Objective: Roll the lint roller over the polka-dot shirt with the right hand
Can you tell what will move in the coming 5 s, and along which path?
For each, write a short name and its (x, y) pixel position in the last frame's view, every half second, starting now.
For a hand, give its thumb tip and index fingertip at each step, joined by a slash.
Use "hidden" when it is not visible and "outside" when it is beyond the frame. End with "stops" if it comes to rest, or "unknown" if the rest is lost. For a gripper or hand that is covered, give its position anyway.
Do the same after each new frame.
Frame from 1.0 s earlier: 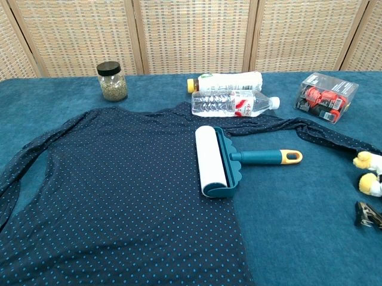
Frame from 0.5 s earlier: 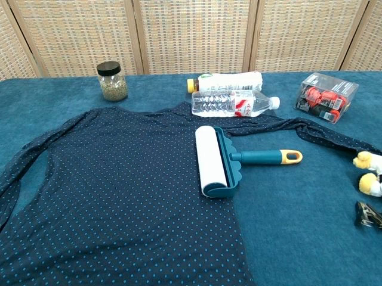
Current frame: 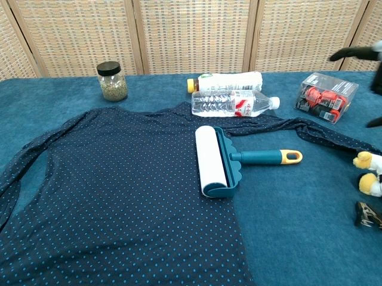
teal lint roller: (230, 160) (230, 160) (230, 160) (230, 160) (230, 160) (221, 160) (183, 141) (166, 156) (189, 151) (217, 143) (165, 164)
right robot hand: (367, 126)/(329, 59) (290, 142)/(271, 107) (263, 159)/(254, 138) (269, 166)/(258, 145) (264, 167)/(255, 150) (258, 154)/(249, 141) (221, 128)/(213, 116) (203, 142)/(194, 128) (226, 137)/(215, 123) (250, 127)/(239, 115) (197, 149)/(186, 137)

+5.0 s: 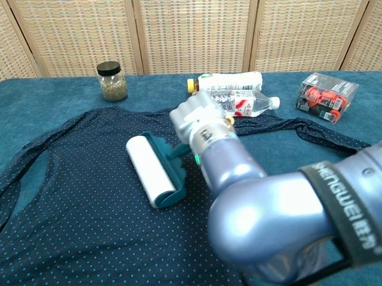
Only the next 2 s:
teal lint roller: (165, 164) (178, 158) (225, 141) (227, 144) (226, 144)
right robot hand: (197, 149)/(186, 137) (210, 144)/(199, 132) (259, 130)/(247, 114) (263, 136)/(249, 114) outside

